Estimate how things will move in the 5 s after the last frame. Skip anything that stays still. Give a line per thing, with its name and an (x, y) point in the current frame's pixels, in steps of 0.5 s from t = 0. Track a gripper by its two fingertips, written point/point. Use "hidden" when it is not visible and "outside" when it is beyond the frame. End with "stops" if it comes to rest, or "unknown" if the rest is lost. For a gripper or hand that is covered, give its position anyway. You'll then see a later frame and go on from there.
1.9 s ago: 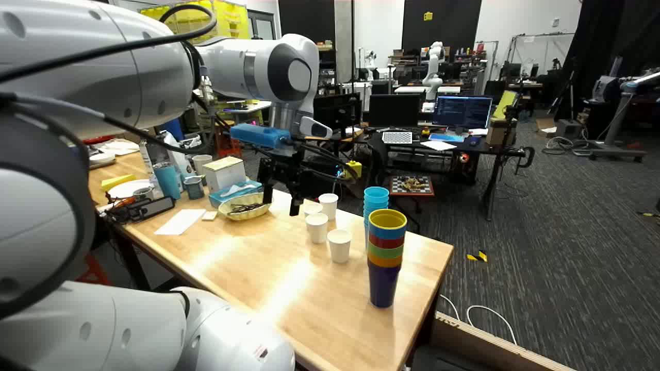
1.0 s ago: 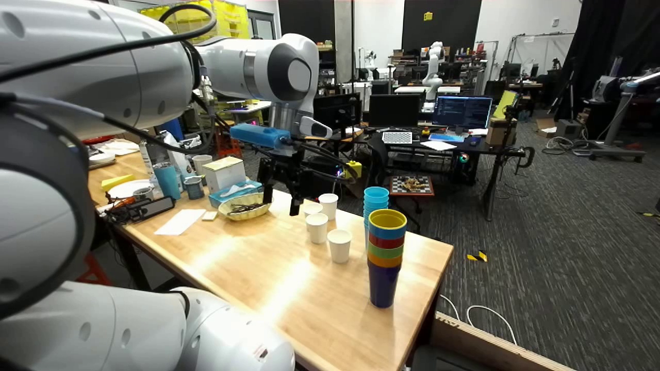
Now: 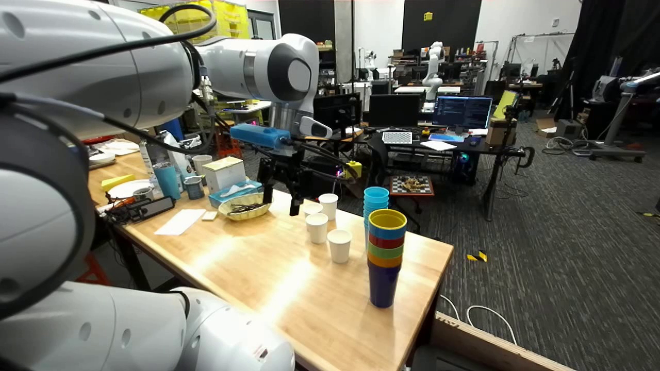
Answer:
gripper: (293, 216)/(268, 205) (293, 216)/(268, 205) (293, 216)/(268, 205) (295, 216)/(270, 205) (305, 213)/(279, 203) (317, 211)/(291, 202) (327, 206)/(301, 200) (325, 203)/(300, 196) (324, 203)/(298, 198) (342, 200)/(313, 204) (344, 197)/(315, 202)

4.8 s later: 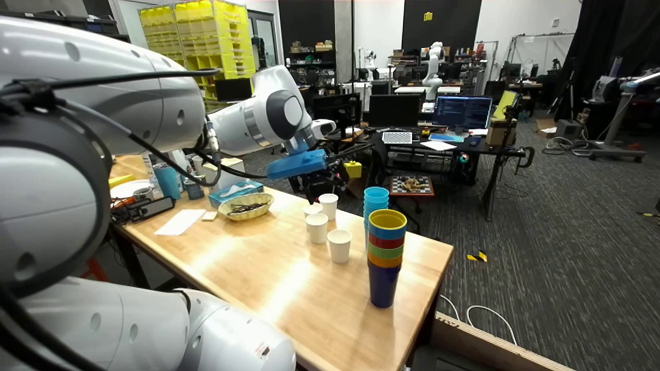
white paper cup: (339, 245) (339, 245) (339, 245) (339, 245) (339, 245) (339, 245) (339, 245) (338, 245) (335, 245) (331, 243) (328, 237)
gripper: (344, 198)/(315, 203) (344, 193)/(316, 199) (346, 191)/(317, 197) (349, 206)/(321, 208) (342, 228)/(315, 227) (336, 228)/(309, 226) (332, 237)/(307, 235) (330, 247)/(305, 244) (327, 241)/(314, 240) (322, 239)/(321, 239) (321, 236)/(320, 236)

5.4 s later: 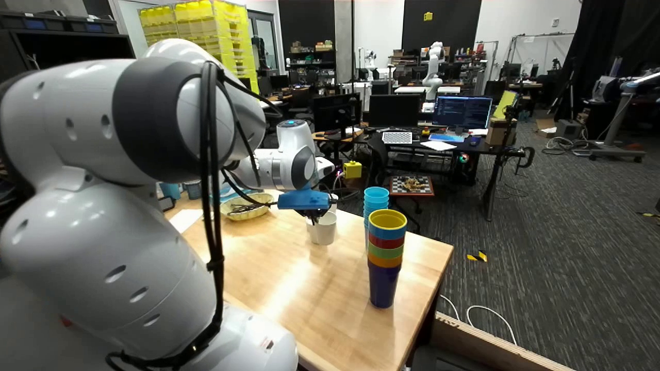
white paper cup: (325, 228) (322, 211) (318, 203) (313, 203) (314, 205) (315, 208) (318, 214) (320, 219) (322, 220) (321, 216) (318, 206)
gripper: (317, 224)/(316, 224) (313, 208)/(312, 208) (308, 201)/(307, 201) (305, 201)/(304, 201) (306, 202)/(305, 202) (307, 205)/(306, 205) (310, 209)/(309, 209) (312, 216)/(312, 216) (314, 217)/(313, 217) (312, 212)/(311, 212) (310, 203)/(309, 203)

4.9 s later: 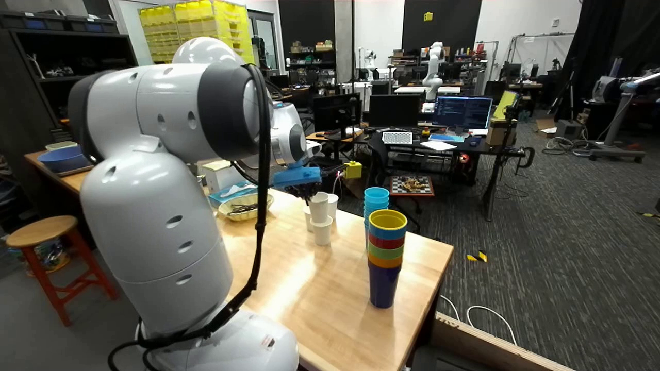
white paper cup: (319, 207) (316, 199) (314, 191) (313, 184) (316, 182) (319, 180) (322, 180) (325, 183) (327, 186) (327, 193) (328, 199)
gripper: (310, 204)/(309, 204) (307, 197)/(306, 197) (306, 189)/(305, 189) (305, 182)/(304, 182) (309, 180)/(308, 180) (313, 179)/(312, 179) (315, 177)/(314, 177) (318, 181)/(317, 181) stops

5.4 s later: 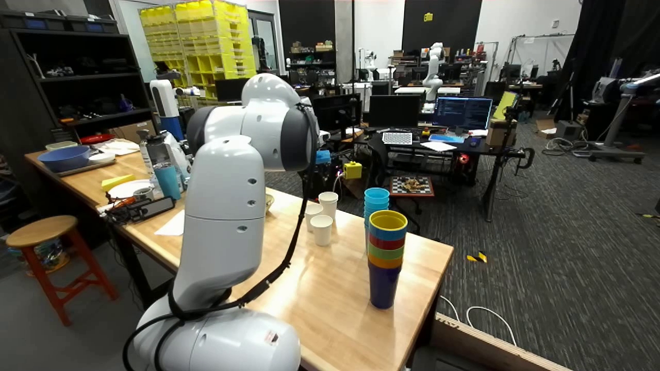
gripper: (325, 184)/(313, 186) (331, 181)/(310, 185) (336, 179)/(314, 183) (341, 190)/(318, 192) (343, 205)/(319, 204) (340, 216)/(316, 214) (340, 222)/(316, 220) (343, 223)/(319, 220) (343, 228)/(322, 226) (335, 226)/(328, 225) (331, 222)/(330, 222)

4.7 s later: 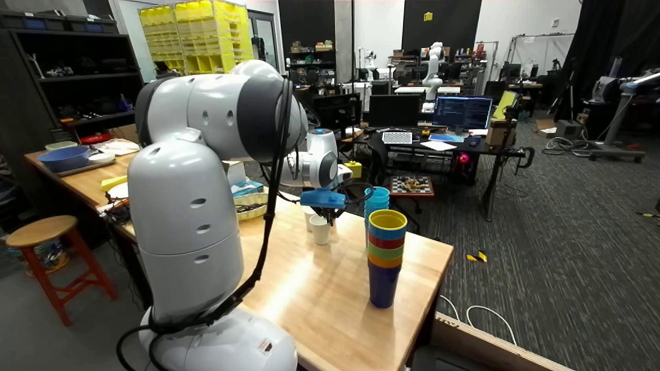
white paper cup: (321, 230) (322, 228) (319, 223) (314, 211) (308, 204) (303, 198) (305, 192) (314, 187) (322, 182) (325, 186) (326, 194)
gripper: (333, 225)/(330, 225) (331, 222)/(330, 222) (330, 218)/(329, 218) (321, 203)/(320, 203) (311, 191)/(310, 191) (308, 187)/(307, 187) (313, 181)/(312, 181) (323, 172)/(322, 172) (330, 171)/(329, 171) (335, 174)/(334, 174) (334, 179)/(333, 179)

